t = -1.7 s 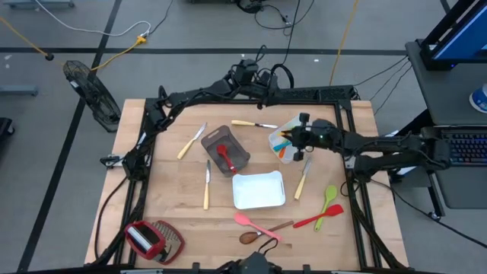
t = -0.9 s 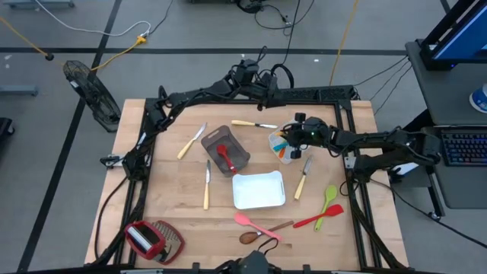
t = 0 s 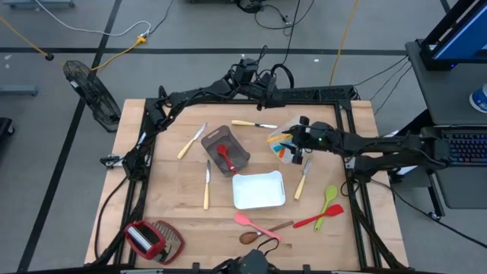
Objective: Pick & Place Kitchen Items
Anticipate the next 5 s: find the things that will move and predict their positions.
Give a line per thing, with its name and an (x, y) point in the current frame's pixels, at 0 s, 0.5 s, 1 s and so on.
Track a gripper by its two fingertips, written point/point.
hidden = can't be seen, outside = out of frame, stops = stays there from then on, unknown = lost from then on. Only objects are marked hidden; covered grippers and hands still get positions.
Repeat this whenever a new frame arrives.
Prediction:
robot's left gripper: (285, 106)/(288, 102) (282, 105)/(285, 103) (269, 110)/(272, 113) (225, 109)/(232, 114) (197, 109)/(205, 113) (182, 130)/(190, 131) (182, 141)/(191, 141) (179, 142)/(188, 143) (177, 149)/(187, 149) stops
robot's right gripper: (280, 143)/(282, 133) (293, 147)/(294, 142) (299, 148)/(299, 148) (300, 147)/(300, 147) (299, 149)/(299, 148) stops

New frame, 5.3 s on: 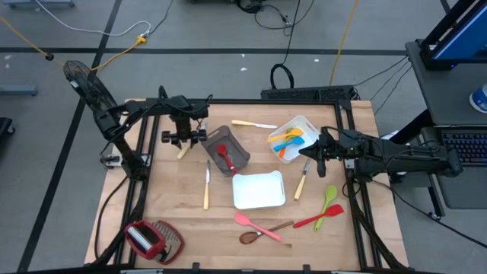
knife with cream handle: (192, 141) (191, 140) (191, 140) (193, 139) (193, 139) (192, 139) (189, 139) (196, 133) (203, 126) (214, 130) (228, 141)
robot's left gripper: (179, 150)/(189, 150) (178, 150)/(187, 149) (178, 146)/(187, 146) (182, 145)/(191, 145) (184, 147)/(192, 147) (187, 147)/(190, 147) (188, 145)/(189, 145) (185, 136)/(186, 136) (193, 129)/(194, 128) (223, 124)/(224, 123) (235, 134)/(236, 134)
robot's right gripper: (299, 151)/(299, 151) (299, 151)/(299, 151) (299, 151)/(299, 151) (299, 154)/(299, 154) (299, 154)/(299, 154) (299, 154)/(299, 154) (299, 154)/(299, 154) (299, 153)/(299, 153) (299, 153)/(299, 153) (298, 150)/(298, 150) (294, 144)/(294, 144)

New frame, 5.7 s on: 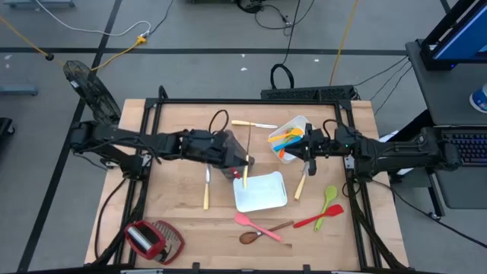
knife with cream handle: (247, 157) (247, 162) (243, 170) (241, 179) (239, 187) (250, 192) (255, 197) stops
robot's left gripper: (248, 163)/(248, 163) (244, 167)/(245, 168) (234, 174)/(235, 176) (235, 180)/(236, 182) (231, 191)/(231, 192) (243, 194)/(243, 196) (252, 198)/(252, 199) (249, 200)/(250, 201) (247, 198)/(247, 199) stops
robot's right gripper: (285, 149)/(285, 147) (284, 148)/(284, 146) (285, 140)/(285, 138) (298, 122)/(299, 120) (308, 119)/(309, 117) (305, 122)/(306, 120) stops

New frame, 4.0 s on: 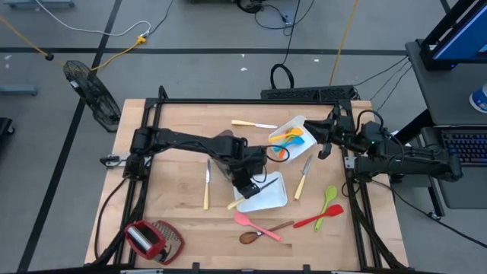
robot's left gripper: (247, 198)/(247, 199) (247, 198)/(248, 199) (246, 198)/(247, 199) (247, 197)/(248, 198) (245, 195)/(250, 199) (245, 187)/(251, 191) (221, 165)/(230, 171) (198, 172)/(208, 176) (196, 187)/(206, 191) (200, 195)/(210, 198) (200, 197)/(210, 199)

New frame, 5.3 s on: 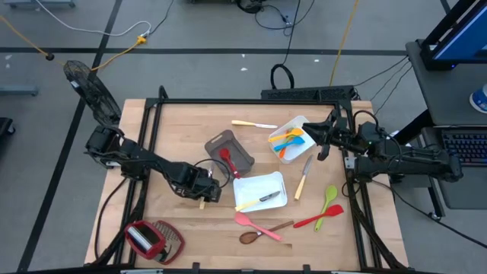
knife with cream handle: (207, 185) (206, 185) (206, 185) (208, 181) (210, 178) (215, 180) (226, 191) (236, 201) (244, 206) (248, 203) (252, 200)
robot's left gripper: (199, 201)/(209, 203) (200, 205)/(206, 207) (200, 205)/(203, 205) (196, 210)/(199, 210) (201, 204)/(203, 203) (215, 196)/(218, 196) (225, 206)/(226, 207) (218, 215)/(219, 217) (222, 215)/(224, 216) (225, 213)/(226, 214) (232, 213)/(233, 213)

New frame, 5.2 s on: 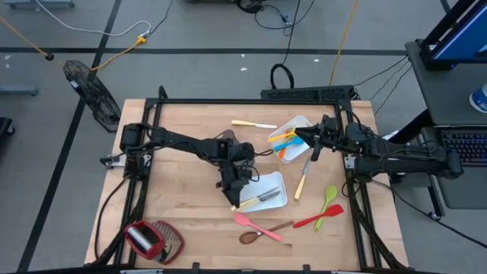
robot's left gripper: (235, 208)/(236, 209) (237, 203)/(241, 204) (240, 193)/(244, 195) (229, 159)/(232, 166) (221, 154)/(226, 161) (218, 156)/(224, 163) (223, 153)/(227, 160) (214, 157)/(216, 165) (195, 161)/(195, 169) stops
robot's right gripper: (295, 131)/(296, 129) (295, 131)/(296, 129) (295, 131)/(296, 129) (294, 142)/(294, 140) (293, 155)/(293, 152) (292, 178)/(290, 175) (300, 188)/(298, 186) (303, 190)/(302, 188) (302, 190)/(300, 188) (304, 193)/(299, 187) (302, 193)/(296, 187)

